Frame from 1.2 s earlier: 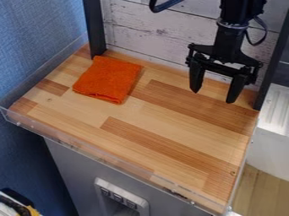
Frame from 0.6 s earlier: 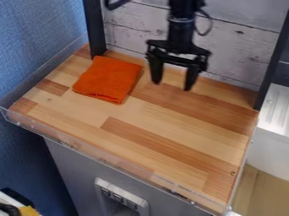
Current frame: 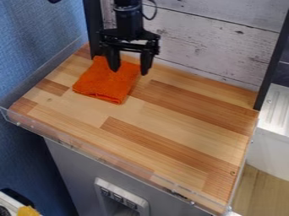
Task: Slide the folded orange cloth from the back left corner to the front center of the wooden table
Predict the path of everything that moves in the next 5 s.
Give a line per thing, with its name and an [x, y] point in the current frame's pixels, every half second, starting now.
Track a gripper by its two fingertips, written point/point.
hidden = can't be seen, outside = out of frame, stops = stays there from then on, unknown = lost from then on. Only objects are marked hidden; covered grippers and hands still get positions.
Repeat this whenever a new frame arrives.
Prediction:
folded orange cloth: [108, 79] [108, 79] [109, 80] [109, 80] [110, 80] [119, 101] [132, 126] [139, 133] [142, 134] stops
black robot gripper: [115, 72]/[144, 75] [100, 63]/[127, 66] [104, 70]/[123, 71] [108, 76]/[120, 77] [112, 82]/[116, 82] [121, 103]/[124, 104] [134, 128]/[138, 129] [143, 135]/[148, 136] [144, 117]/[157, 120] [134, 72]/[163, 80] [131, 48]/[159, 55]

